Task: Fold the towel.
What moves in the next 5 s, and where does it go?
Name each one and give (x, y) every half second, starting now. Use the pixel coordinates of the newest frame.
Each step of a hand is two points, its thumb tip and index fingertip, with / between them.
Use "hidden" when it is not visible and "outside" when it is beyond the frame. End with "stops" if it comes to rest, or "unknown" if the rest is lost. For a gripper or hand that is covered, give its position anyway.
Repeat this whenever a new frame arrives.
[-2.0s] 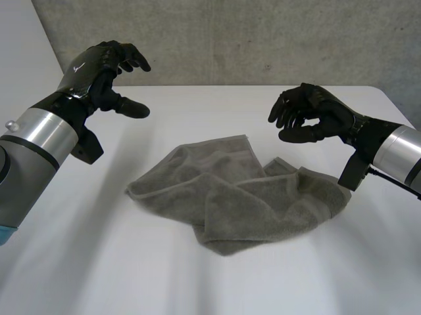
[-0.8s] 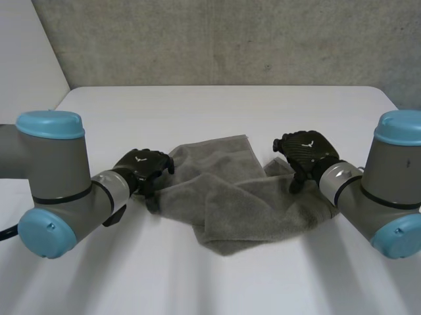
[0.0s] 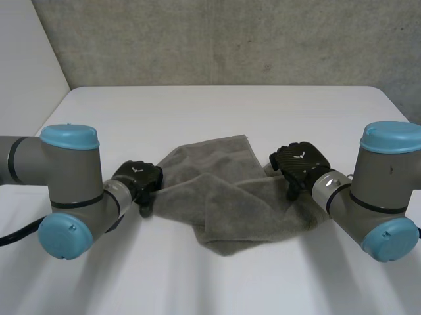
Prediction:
gray towel: (237, 194) (234, 194) (235, 187) (228, 150) (211, 107) (212, 159) (212, 163) (212, 165) (212, 165) (214, 165) (214, 156)
left robot hand: (145, 215)/(159, 186) (149, 211)/(161, 189) (145, 176)/(156, 157) (131, 133)/(143, 115) (114, 133)/(127, 117) (112, 194)/(127, 171) (113, 199)/(128, 163) (123, 214)/(139, 173) (127, 195)/(136, 164) (117, 184)/(122, 171) (84, 152)/(92, 139)
right robot hand: (291, 199)/(275, 169) (283, 196)/(269, 175) (288, 171)/(274, 154) (299, 135)/(285, 119) (305, 132)/(291, 115) (306, 189)/(294, 173) (313, 199)/(304, 183) (315, 206)/(307, 191) (317, 211)/(311, 195) (314, 218)/(314, 200) (357, 169)/(343, 155)

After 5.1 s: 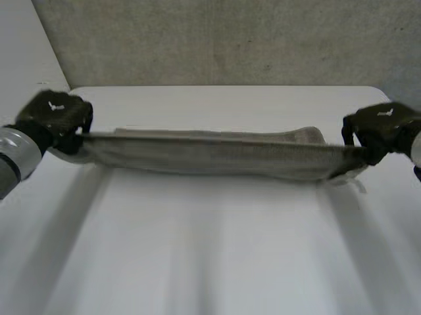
gray towel: (214, 154) (217, 72) (216, 129) (219, 154) (216, 157) (210, 158) (207, 160) (207, 166) (207, 171) (207, 171) (215, 172)
left robot hand: (77, 146)/(86, 133) (70, 27)/(80, 22) (98, 138)/(107, 126) (94, 167)/(102, 153) (79, 156)/(88, 141) (65, 143)/(74, 127) (65, 139)/(75, 119) (85, 148)/(97, 120) (100, 159)/(113, 122) (96, 178)/(112, 132) (97, 186)/(114, 140)
right robot hand: (366, 159)/(349, 146) (361, 32)/(351, 24) (329, 138)/(318, 127) (326, 195)/(317, 187) (344, 181)/(333, 171) (365, 155)/(351, 143) (368, 142)/(351, 124) (342, 151)/(325, 119) (324, 165)/(305, 122) (333, 197)/(309, 156) (346, 190)/(332, 173)

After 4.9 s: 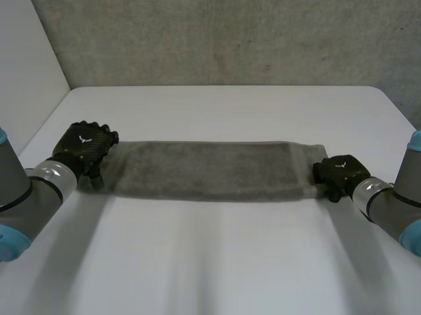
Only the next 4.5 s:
gray towel: (206, 171) (253, 179) (215, 181) (209, 182) (209, 182) (229, 185) (216, 190) (210, 192) stops
left robot hand: (99, 188)/(116, 142) (90, 182)/(107, 133) (90, 177)/(105, 128) (99, 180)/(115, 130) (109, 183)/(127, 132) (110, 183)/(128, 132) (112, 174)/(131, 120) (132, 173)/(148, 119) (157, 174)/(169, 121) (181, 176)/(189, 123)
right robot hand: (333, 199)/(318, 182) (399, 151)/(388, 136) (189, 189)/(171, 168) (258, 186)/(233, 148) (276, 206)/(259, 178) (295, 178)/(280, 152) (224, 206)/(199, 169) (216, 203)/(194, 156) (228, 188)/(214, 134) (241, 173)/(234, 111)

